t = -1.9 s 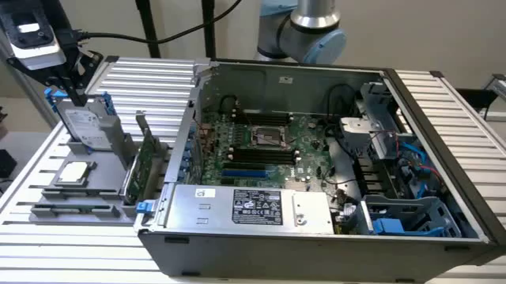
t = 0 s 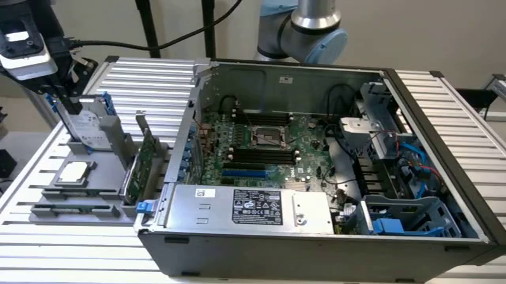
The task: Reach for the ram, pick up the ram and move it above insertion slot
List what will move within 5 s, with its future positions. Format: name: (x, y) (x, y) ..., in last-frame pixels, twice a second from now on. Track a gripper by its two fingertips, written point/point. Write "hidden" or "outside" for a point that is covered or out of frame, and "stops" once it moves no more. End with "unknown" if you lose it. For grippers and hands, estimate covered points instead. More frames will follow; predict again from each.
black robot gripper: (73, 114)/(77, 112) (66, 124)/(70, 123) (56, 134)/(62, 133) (47, 141)/(53, 140) (39, 144)/(44, 142) stops

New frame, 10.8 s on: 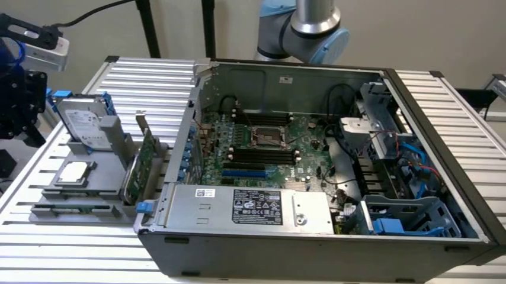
black robot gripper: (37, 147)/(43, 143) (37, 147)/(43, 143) (37, 148)/(44, 142) (37, 151)/(46, 141) (38, 155)/(49, 141) (40, 159)/(52, 144) (43, 163)/(54, 148) (46, 166)/(57, 151) (49, 170)/(60, 155) (52, 175)/(62, 160) (55, 179)/(65, 164)

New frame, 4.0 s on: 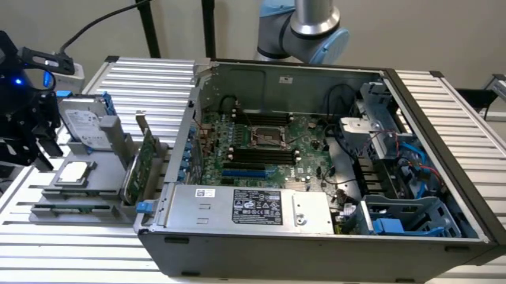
black robot gripper: (49, 170)/(60, 155) (52, 175)/(62, 160) (55, 179)/(65, 164) (57, 183)/(67, 168) (60, 188)/(69, 173) (65, 192)/(73, 177) (68, 196)/(76, 181) (71, 200)/(79, 185) (74, 204)/(82, 189) (77, 208)/(85, 193) (79, 212)/(87, 197)

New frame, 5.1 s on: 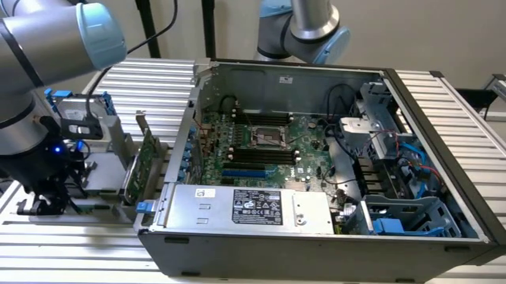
green RAM stick: (76, 211) (76, 211) (76, 211) (76, 211) (76, 211) (76, 211) (76, 211) (76, 211) (75, 209) (69, 203) (62, 197)
black robot gripper: (80, 213)/(87, 197) (80, 214)/(88, 199) (81, 215)/(88, 200) (81, 216)/(89, 201) (82, 215)/(88, 202) (82, 214)/(87, 204) (83, 212)/(87, 205) (84, 211)/(86, 206) (83, 210)/(85, 206) (79, 205)/(81, 201) (73, 198)/(76, 194)

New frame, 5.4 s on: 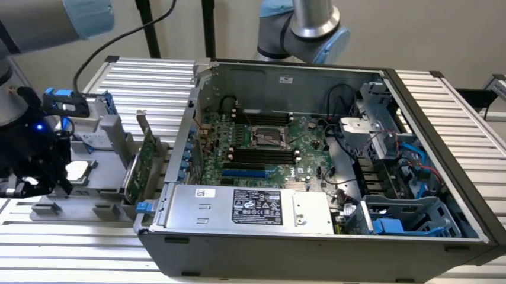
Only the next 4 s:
green RAM stick: (57, 192) (55, 183) (53, 175) (51, 167) (51, 158) (59, 149) (68, 139) (81, 131) (98, 126)
black robot gripper: (68, 192)/(71, 189) (66, 184)/(69, 180) (63, 176)/(67, 172) (60, 168)/(64, 164) (60, 160)/(64, 156) (69, 151)/(73, 147) (79, 141)/(83, 138) (93, 133)/(96, 129) (110, 128)/(112, 124)

